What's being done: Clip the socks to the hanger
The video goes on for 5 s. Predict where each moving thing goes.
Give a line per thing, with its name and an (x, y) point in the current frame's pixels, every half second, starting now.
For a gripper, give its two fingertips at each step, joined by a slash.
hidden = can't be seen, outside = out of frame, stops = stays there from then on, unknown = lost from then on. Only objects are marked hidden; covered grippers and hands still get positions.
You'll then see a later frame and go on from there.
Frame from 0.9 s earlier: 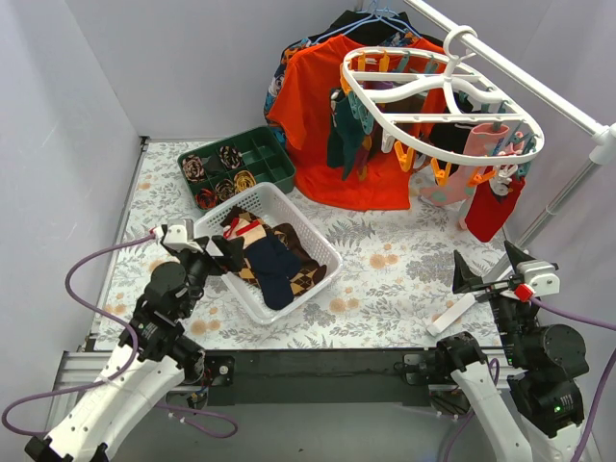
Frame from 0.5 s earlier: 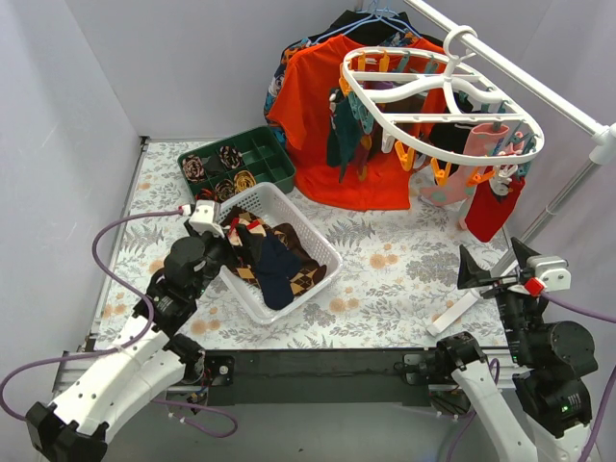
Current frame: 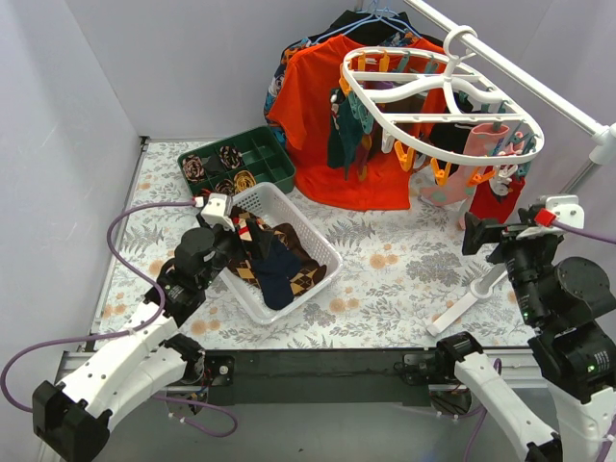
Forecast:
red sock with white trim: (494, 205) (494, 205) (492, 205) (487, 202) (486, 200) (487, 201) (485, 198) stops
robot's right gripper: (466, 209)/(516, 206) (488, 184)/(534, 189) (487, 170)/(525, 175) (486, 159)/(517, 164) (495, 158)/(505, 160) (493, 163)/(505, 166) (484, 156)/(507, 162) (484, 155)/(506, 161) (485, 153)/(505, 158) stops

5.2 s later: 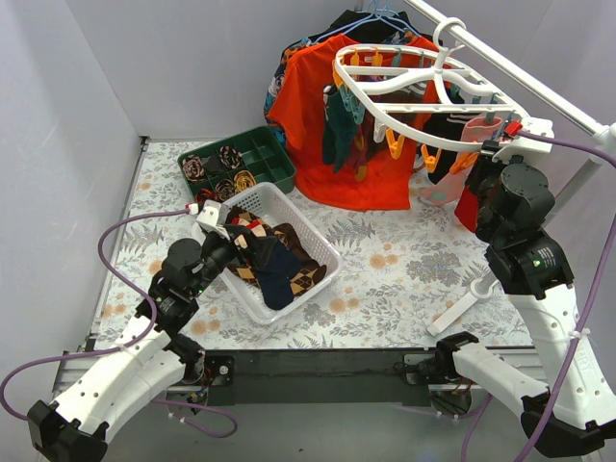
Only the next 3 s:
robot's left gripper: (246, 225)/(275, 235) (246, 226)/(275, 235) (248, 227)/(276, 236) (257, 238)/(285, 242) (247, 234)/(267, 229) (247, 235)/(256, 232) (250, 236)/(250, 236)
robot's right gripper: (482, 153)/(501, 157) (485, 154)/(499, 156) (482, 154)/(493, 157) (478, 155)/(489, 157) (476, 157)/(487, 159) stops

